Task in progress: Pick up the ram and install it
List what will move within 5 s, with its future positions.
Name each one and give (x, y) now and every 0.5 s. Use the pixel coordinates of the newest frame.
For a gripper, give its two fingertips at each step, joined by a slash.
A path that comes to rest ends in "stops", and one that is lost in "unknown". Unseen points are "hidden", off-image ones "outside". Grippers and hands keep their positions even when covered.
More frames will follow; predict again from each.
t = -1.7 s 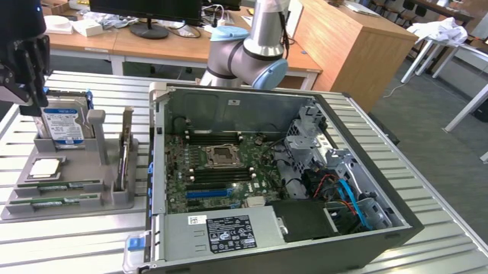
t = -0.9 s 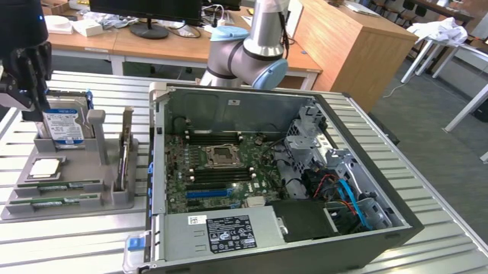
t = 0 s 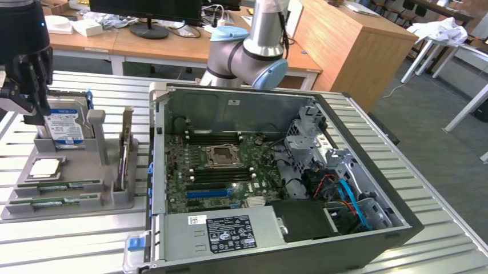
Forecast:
black two-finger gripper: (34, 124)/(42, 113) (35, 126)/(42, 115) (36, 128)/(43, 117) (37, 130)/(44, 119) (37, 131)/(44, 121) (38, 133)/(45, 123) (39, 135)/(46, 125) (40, 138)/(47, 127) (41, 141)/(48, 130) (42, 143)/(49, 132) (44, 145)/(50, 135)

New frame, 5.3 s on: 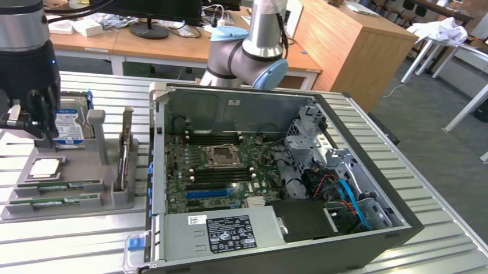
black two-finger gripper: (44, 147)/(50, 136) (45, 149)/(51, 138) (46, 151)/(52, 140) (47, 153)/(52, 142) (48, 155)/(53, 144) (49, 157)/(54, 146) (49, 159)/(54, 148) stops

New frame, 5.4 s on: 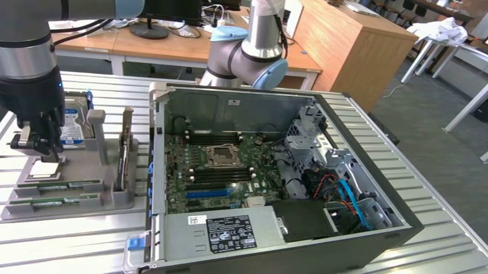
black two-finger gripper: (50, 162)/(56, 151) (49, 164)/(55, 153) (48, 166)/(54, 155) (47, 168)/(53, 157) (46, 172)/(52, 160) (45, 174)/(51, 162) (44, 176)/(50, 164) (43, 177)/(50, 164) (44, 178)/(50, 165) (45, 179)/(51, 167) (46, 181)/(52, 169)

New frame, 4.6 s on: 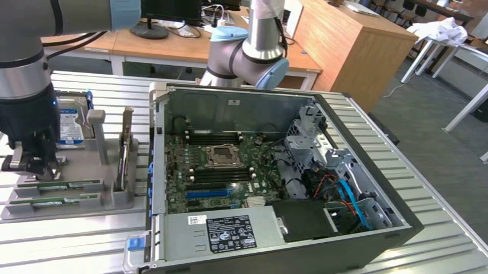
black two-finger gripper: (45, 180)/(51, 167) (46, 182)/(52, 169) (46, 183)/(52, 171) (47, 184)/(53, 172) (47, 185)/(53, 173) (48, 186)/(53, 174) (48, 187)/(53, 175) stops

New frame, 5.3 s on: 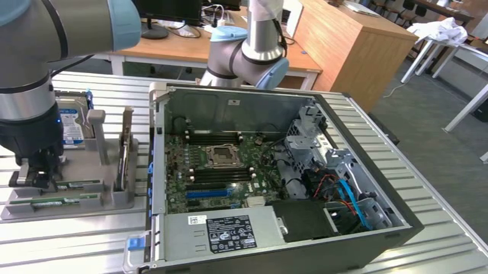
black two-finger gripper: (49, 191)/(55, 179) (49, 191)/(55, 179) (50, 192)/(55, 180) (50, 193)/(56, 180) (51, 194)/(56, 181) (51, 195)/(56, 182) (51, 195)/(56, 183) (52, 195)/(58, 183) (56, 196)/(60, 183) (61, 196)/(66, 183) (63, 196)/(67, 183)

